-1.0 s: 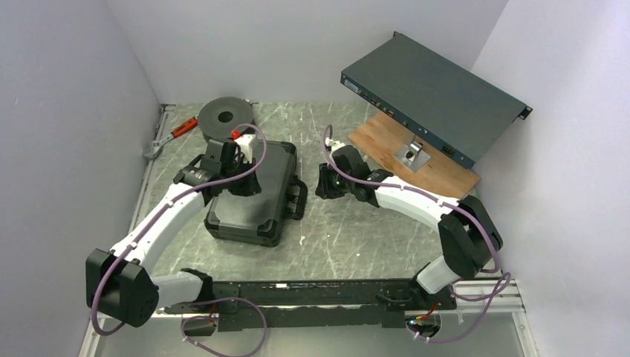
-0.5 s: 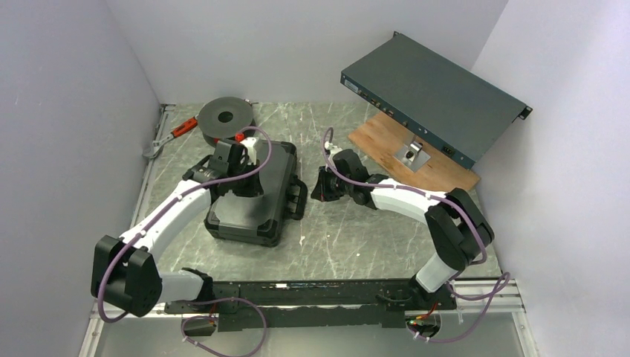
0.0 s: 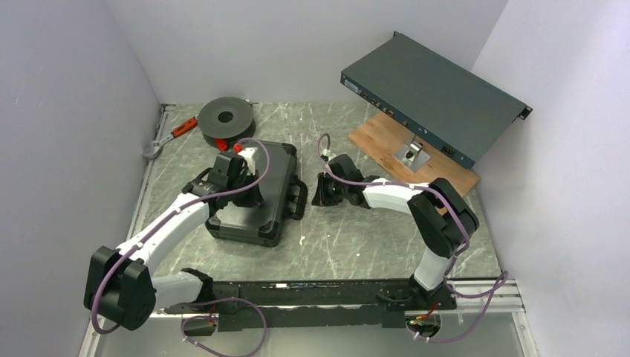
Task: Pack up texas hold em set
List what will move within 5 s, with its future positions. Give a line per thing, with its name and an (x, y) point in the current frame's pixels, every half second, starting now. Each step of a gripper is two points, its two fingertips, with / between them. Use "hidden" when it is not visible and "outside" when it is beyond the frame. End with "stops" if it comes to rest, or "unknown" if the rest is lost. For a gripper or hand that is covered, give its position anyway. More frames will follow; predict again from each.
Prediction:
robot's left gripper: (263, 201)/(263, 201) (263, 201)/(263, 201) (263, 201)/(263, 201) (265, 200)/(265, 200) (265, 200)/(265, 200) (268, 199)/(268, 199) (269, 200)/(269, 200) (269, 200)/(269, 200) (269, 202)/(274, 202) stops
robot's right gripper: (313, 202)/(313, 202) (311, 204)/(311, 204) (306, 199)/(306, 199) (302, 198)/(302, 198) (296, 197)/(296, 197) (288, 194)/(288, 194) (287, 203)/(287, 203) (286, 204)/(286, 204) (292, 196)/(292, 196) stops

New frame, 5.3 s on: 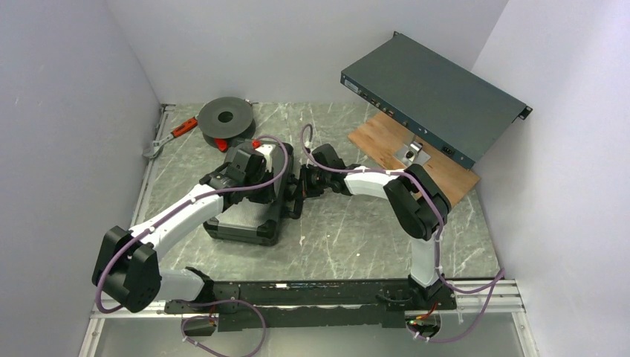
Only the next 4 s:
robot's left gripper: (274, 198)/(276, 198) (274, 197)/(275, 198) (274, 197)/(275, 198) (271, 198)/(274, 199) (252, 187)/(266, 190) (199, 161)/(234, 166) (180, 173)/(217, 176) (170, 173)/(208, 172) (171, 173)/(209, 172)
robot's right gripper: (293, 197)/(293, 197) (293, 197)/(293, 197) (293, 197)/(293, 197) (296, 194)/(296, 194) (301, 182)/(302, 181) (303, 152)/(323, 142) (336, 144)/(368, 133) (347, 141)/(381, 134) (345, 140)/(378, 134)

